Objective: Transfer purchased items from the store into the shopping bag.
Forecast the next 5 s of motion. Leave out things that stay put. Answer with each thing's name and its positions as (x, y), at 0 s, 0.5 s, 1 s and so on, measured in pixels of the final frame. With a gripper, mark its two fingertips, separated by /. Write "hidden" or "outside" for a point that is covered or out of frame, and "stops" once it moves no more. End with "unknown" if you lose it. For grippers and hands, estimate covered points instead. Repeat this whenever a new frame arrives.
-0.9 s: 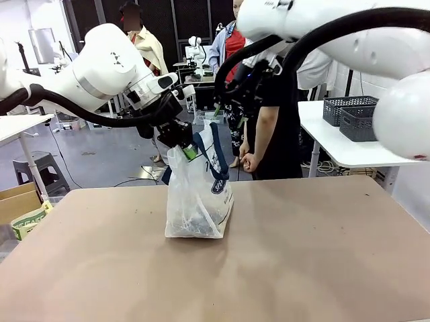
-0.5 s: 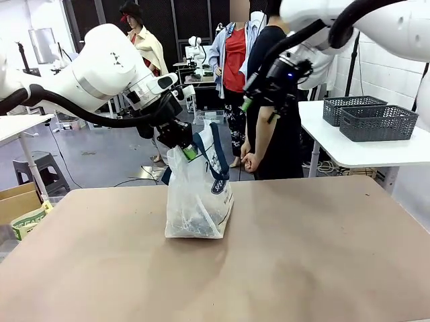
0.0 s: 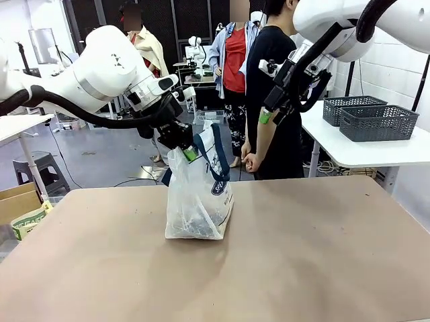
translucent white shopping bag with navy handles: (200, 188) (200, 188) (200, 188) (200, 188) (185, 179) (166, 168) (138, 154) (86, 144) (54, 168) (42, 200) (41, 214)
robot's left gripper: (194, 160)/(193, 160) (194, 160)/(193, 160) (194, 160)/(193, 160) (194, 160)/(193, 160) (194, 160)/(193, 160) (185, 149)/(184, 149) (130, 121)/(129, 121) (71, 116)/(70, 116) (28, 138)/(28, 138) (23, 182)/(23, 182) (24, 181)/(23, 181)
robot's right gripper: (276, 125)/(262, 122) (280, 129)/(265, 124) (270, 114)/(264, 112) (262, 113)/(260, 113) stops

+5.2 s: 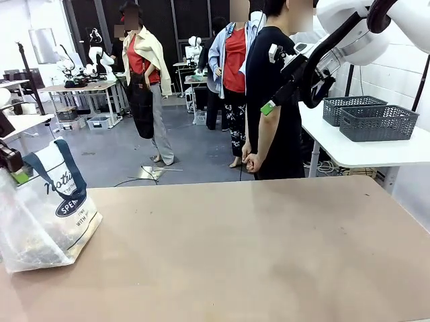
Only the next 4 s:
robot's left gripper: (24, 182)/(24, 182) (37, 180)/(29, 178) (46, 165)/(26, 161) (55, 156)/(33, 151) (56, 157)/(35, 152) (57, 158)/(37, 152) (93, 162)/(90, 156) (103, 148)/(106, 139) (108, 140)/(112, 129)

